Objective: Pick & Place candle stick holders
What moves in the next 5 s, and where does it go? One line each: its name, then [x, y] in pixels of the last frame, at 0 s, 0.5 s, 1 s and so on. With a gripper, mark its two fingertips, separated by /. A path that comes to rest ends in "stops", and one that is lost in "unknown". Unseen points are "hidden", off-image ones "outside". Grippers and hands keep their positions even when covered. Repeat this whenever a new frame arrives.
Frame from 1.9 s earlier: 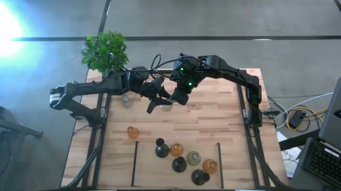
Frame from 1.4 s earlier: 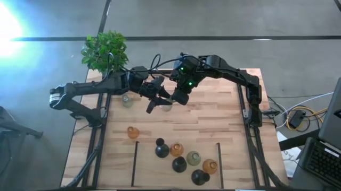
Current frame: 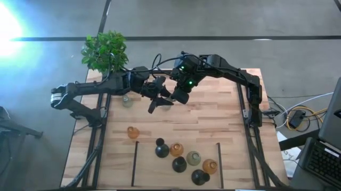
green glass candle holder: [167, 105] [167, 104] [160, 101] [147, 96] [139, 100] [135, 108] [133, 121] [132, 141] [133, 163] [142, 170] [150, 173]
robot's left gripper: [174, 98]/[173, 103] [174, 98]/[173, 103] [171, 96]/[170, 100] [155, 88]/[155, 93] [140, 89]/[141, 94] [136, 97]/[138, 102] [137, 113]/[139, 117] [136, 132]/[137, 138] [137, 157]/[137, 164] [145, 164]/[146, 171] [155, 168]/[155, 175]
robot's right gripper: [173, 98]/[173, 97] [172, 98]/[173, 97] [177, 96]/[178, 93] [198, 89]/[199, 86] [212, 92]/[212, 92] [221, 91]/[221, 91] stops

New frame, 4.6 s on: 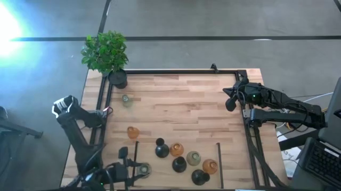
green glass candle holder: [144, 170] [152, 174] [159, 177] [161, 181] [166, 181] [169, 179] stops
robot's left gripper: [148, 165]/[148, 172] [157, 171]/[157, 177] [164, 174]/[164, 181] [165, 179]/[165, 185] [171, 183]/[170, 189] [175, 178]/[174, 185] [175, 178]/[174, 185] [175, 176]/[174, 183] [176, 175]/[174, 182] [176, 175]/[174, 183] [175, 172]/[173, 184]

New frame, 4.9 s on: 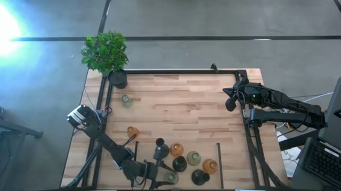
robot's left gripper: [176, 172]/[173, 184] [173, 172]/[171, 185] [168, 172]/[166, 184] [158, 164]/[157, 177] [136, 150]/[134, 162] [121, 131]/[120, 140] [126, 129]/[127, 136] [124, 124]/[129, 127] [125, 128]/[130, 131] [127, 129]/[132, 132] [130, 129]/[131, 130]

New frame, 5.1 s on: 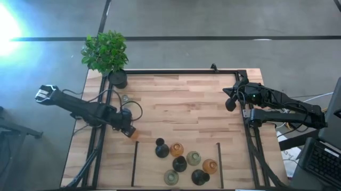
amber glass candle holder: [133, 133] [129, 123] [129, 145] [129, 168] [136, 168] [142, 167] [148, 164] [154, 161] [155, 163] [157, 165] [157, 166]
robot's left gripper: [129, 128]/[130, 129] [123, 118]/[123, 118] [123, 131]/[123, 132] [124, 161]/[124, 162] [132, 164]/[131, 166] [133, 163]/[133, 165] [142, 161]/[141, 162] [148, 156]/[148, 157] [149, 158]/[150, 159] [151, 160]/[151, 161] [152, 161]/[152, 162]

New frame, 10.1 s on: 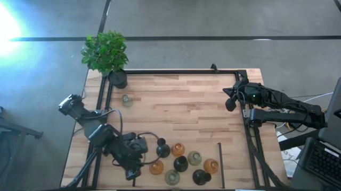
robot's left gripper: [142, 157]/[143, 164] [140, 165]/[140, 173] [148, 164]/[150, 171] [153, 159]/[154, 166] [149, 162]/[150, 169] [129, 156]/[131, 164] [121, 122]/[125, 127] [115, 107]/[121, 109] [127, 99]/[132, 99] [128, 96]/[132, 97] [126, 97]/[130, 98]

